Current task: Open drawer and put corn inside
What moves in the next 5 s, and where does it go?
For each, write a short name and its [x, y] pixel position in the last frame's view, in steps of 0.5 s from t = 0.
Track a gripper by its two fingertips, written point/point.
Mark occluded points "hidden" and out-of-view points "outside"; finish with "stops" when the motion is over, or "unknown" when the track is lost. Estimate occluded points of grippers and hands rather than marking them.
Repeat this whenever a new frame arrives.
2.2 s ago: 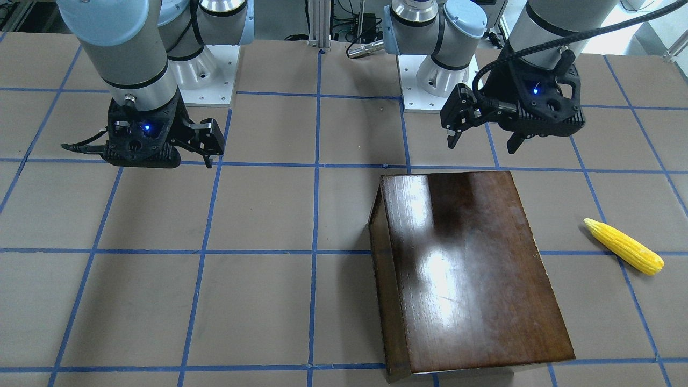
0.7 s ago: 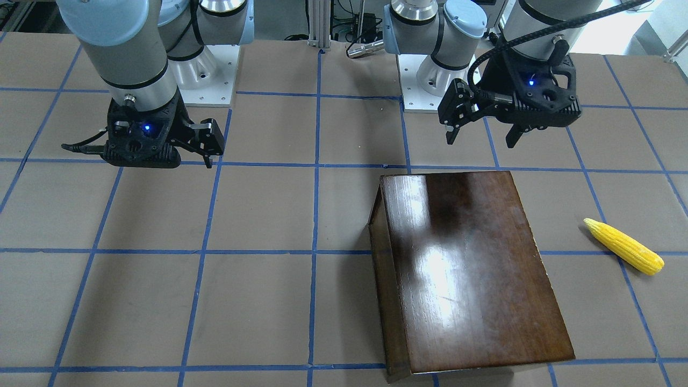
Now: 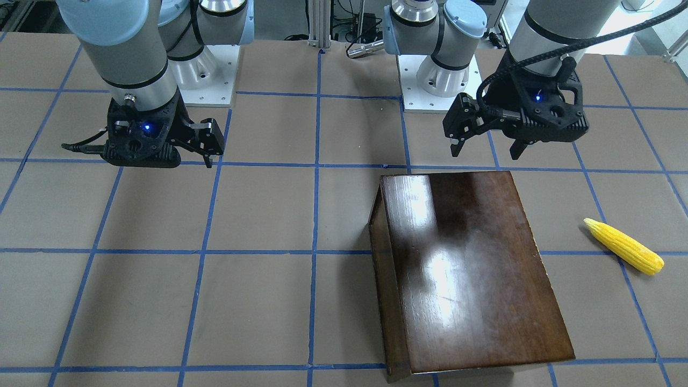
robot's left gripper: [509, 157]/[455, 154] [531, 162]/[479, 162] [565, 178]/[515, 175] [597, 201]/[552, 194] [596, 226]/[557, 219] [585, 250]/[548, 244] [579, 259]/[545, 254] [570, 262]/[538, 261] [564, 264]/[534, 263] stops

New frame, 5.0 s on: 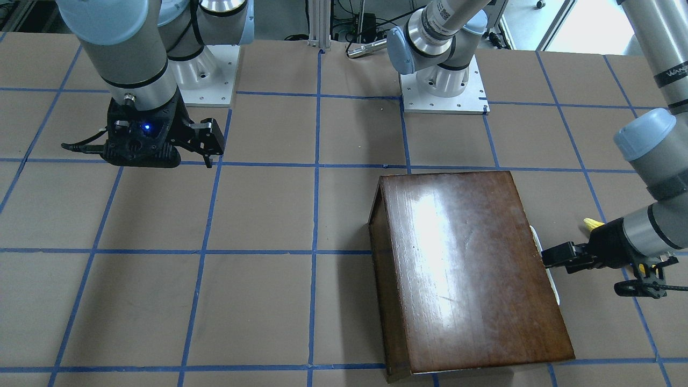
wooden drawer with white handle: [534, 262] [540, 262] [546, 262] [553, 262] [560, 262] [564, 262] [568, 261] [571, 259] stops
robot's left gripper: [564, 269]/[533, 267] [569, 269]/[538, 268] [573, 269]/[542, 268] [586, 270]/[554, 269] [598, 266]/[567, 266] [607, 262]/[577, 263] [612, 260]/[582, 260] [615, 258]/[585, 258] [618, 257]/[586, 257] [622, 256]/[590, 256] [645, 249]/[610, 249]

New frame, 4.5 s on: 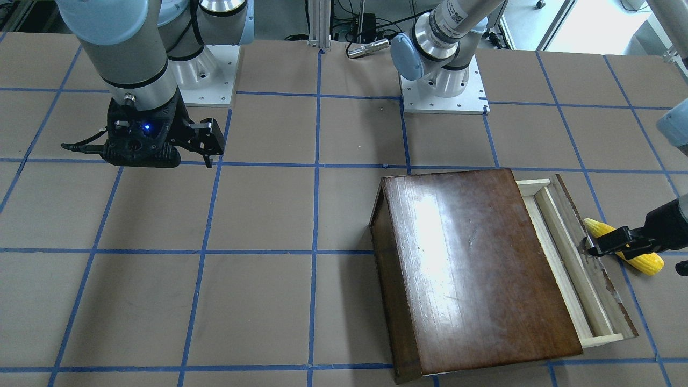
robot's left gripper: [622, 256]/[590, 256] [645, 249]/[610, 249] [660, 233]/[620, 233] [666, 225]/[624, 226] [664, 229]/[623, 229] [663, 232]/[625, 233] [666, 244]/[628, 245] [667, 242]/[631, 244] [656, 236]/[626, 247] [640, 229]/[617, 248] [637, 235]/[616, 255]

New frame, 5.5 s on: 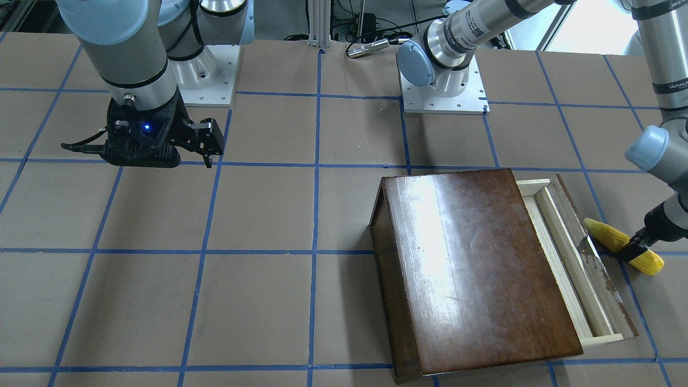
yellow corn cob: [625, 246] [625, 247] [625, 248] [631, 247] [646, 233] [663, 214] [640, 208] [618, 213] [600, 222] [583, 230] [581, 234]
robot's left gripper: [638, 237]/[617, 258] [635, 239]/[616, 258] [625, 251]/[618, 258] [629, 251]/[623, 257] [646, 241]/[640, 246] [670, 222]/[661, 226] [639, 218]/[627, 219] [598, 223]/[585, 223] [584, 233]/[571, 233] [581, 239]/[568, 239] [585, 242]/[562, 242]

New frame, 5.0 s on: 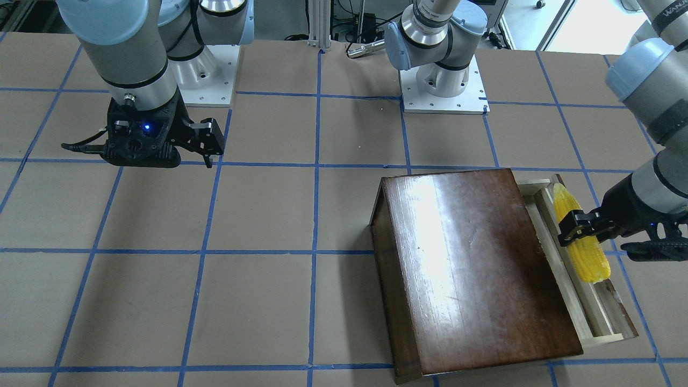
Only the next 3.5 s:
yellow corn cob: [581, 234] [556, 243] stops
robot's left gripper: [587, 242]/[561, 242] [606, 235]/[561, 237] [602, 210]/[553, 210] [553, 175]/[499, 172] [510, 147]/[460, 145] [508, 140]/[456, 138] stops

